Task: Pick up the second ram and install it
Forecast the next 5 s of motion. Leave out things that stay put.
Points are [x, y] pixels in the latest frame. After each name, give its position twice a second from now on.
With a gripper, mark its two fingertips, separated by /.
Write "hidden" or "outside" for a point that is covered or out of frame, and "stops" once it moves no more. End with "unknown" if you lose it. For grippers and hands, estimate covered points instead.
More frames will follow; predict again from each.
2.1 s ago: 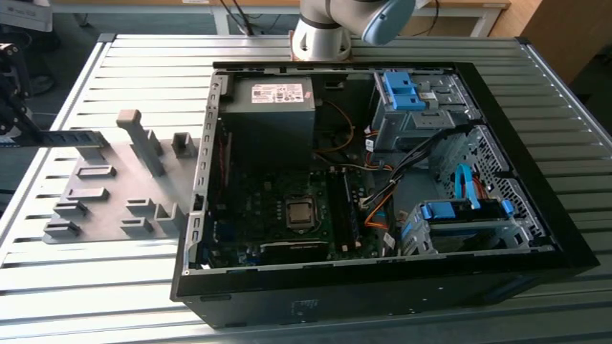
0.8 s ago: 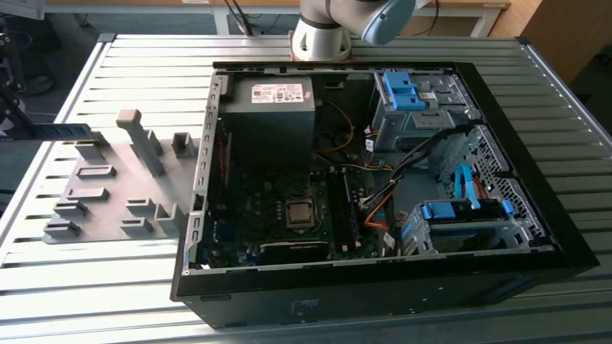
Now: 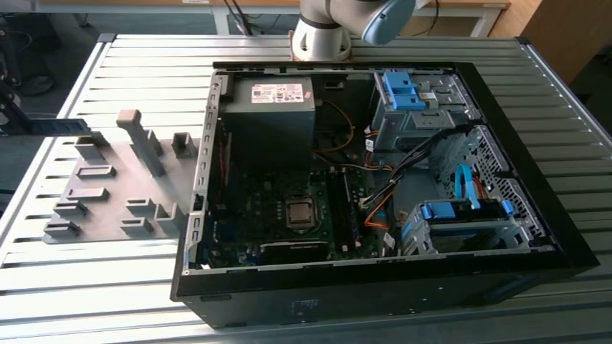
blue RAM stick: [20, 128] [17, 125] [13, 122] [10, 118] [6, 114] [3, 110] [1, 105] stops
gripper: [28, 137]/[26, 140] [25, 134]/[23, 137] [22, 131]/[20, 134] [18, 128]/[17, 130] [15, 124]/[13, 127] [11, 120]/[9, 123] [6, 116]/[5, 119] stops

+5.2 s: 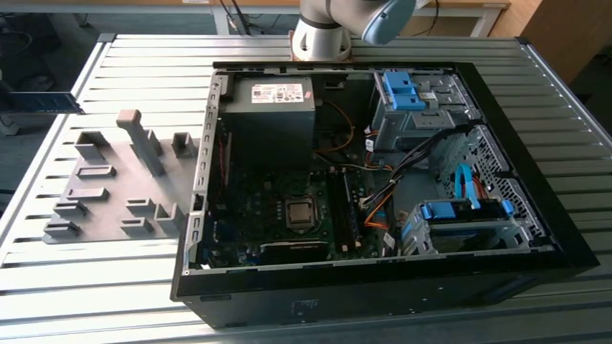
blue RAM stick: [5, 103] [6, 103] [8, 103] [10, 103] [12, 103] [14, 103] [16, 103] [19, 103] [23, 103] [28, 103] [33, 103]
gripper: [11, 114]/[10, 117] [13, 114]/[11, 117] [14, 114]/[12, 117] [15, 114]/[14, 117] [16, 114]/[15, 117] [17, 114]/[15, 117] [18, 114]/[17, 117] [23, 114]/[21, 117] [28, 114]/[26, 116] [31, 114]/[30, 116] [36, 114]/[34, 116]

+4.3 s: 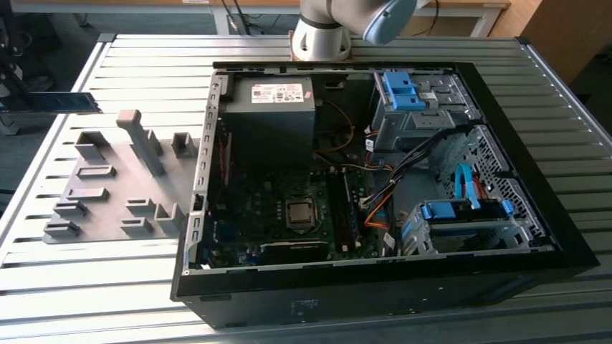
blue RAM stick: [26, 103] [31, 103] [35, 103] [39, 103] [43, 103] [45, 103] [48, 103] [50, 103] [51, 103] stops
gripper: [30, 114]/[28, 116] [34, 114]/[32, 116] [38, 114]/[37, 116] [42, 114]/[41, 116] [45, 114]/[44, 116] [49, 114]/[47, 116] [51, 114]/[49, 116] [52, 114]/[51, 116] stops

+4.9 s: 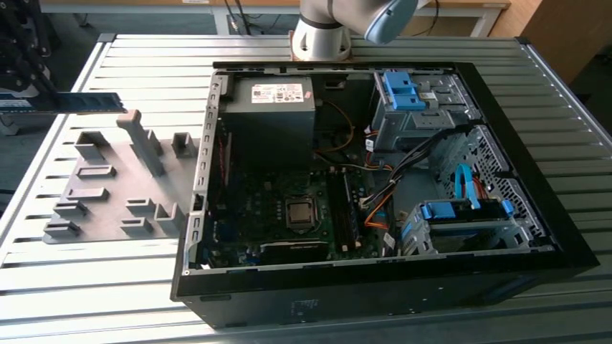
blue RAM stick: [55, 103] [59, 103] [63, 103] [67, 103] [71, 102] [76, 102] [80, 102] [83, 102] [87, 102] [91, 102] [96, 102]
gripper: [56, 114]/[54, 116] [57, 114]/[56, 116] [61, 114]/[59, 116] [67, 113]/[65, 116] [71, 113]/[70, 116] [76, 113]/[75, 116] [80, 113]/[79, 116] [84, 113]/[83, 115] [87, 113]/[86, 115] [90, 113]/[89, 115] [94, 113]/[93, 115]

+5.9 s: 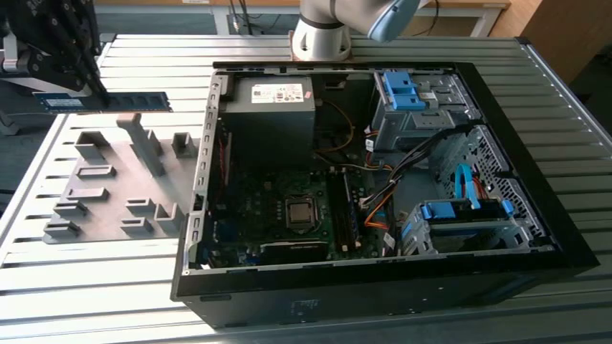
blue RAM stick: [104, 102] [108, 102] [113, 102] [117, 101] [122, 101] [127, 101] [133, 101] [140, 101] [148, 101] [158, 101] [175, 101]
gripper: [103, 113]/[102, 115] [108, 113]/[107, 115] [112, 112]/[111, 115] [116, 112]/[115, 115] [119, 112]/[118, 115] [123, 112]/[122, 115] [130, 112]/[130, 115] [137, 112]/[136, 114] [144, 112]/[143, 114] [152, 112]/[151, 114] [169, 111]/[169, 113]

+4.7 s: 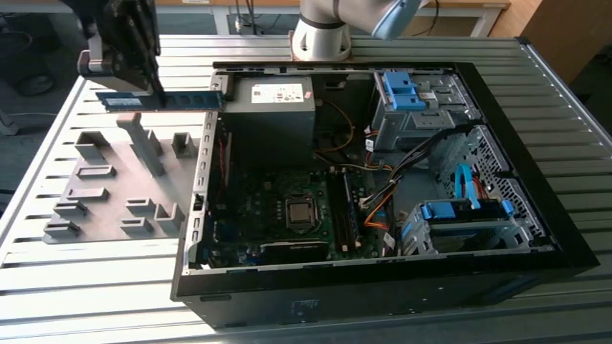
blue RAM stick: [162, 101] [183, 100] [201, 100] [220, 100] [238, 100] [257, 100] [275, 99] [292, 99] [309, 98] [329, 98] [340, 98]
gripper: [158, 111]/[157, 114] [178, 111]/[177, 113] [196, 110]/[195, 113] [212, 110]/[212, 112] [231, 109]/[231, 112] [250, 109]/[249, 111] [268, 108]/[268, 111] [284, 108]/[284, 110] [301, 107]/[301, 110] [320, 107]/[320, 109] [339, 106]/[339, 109]

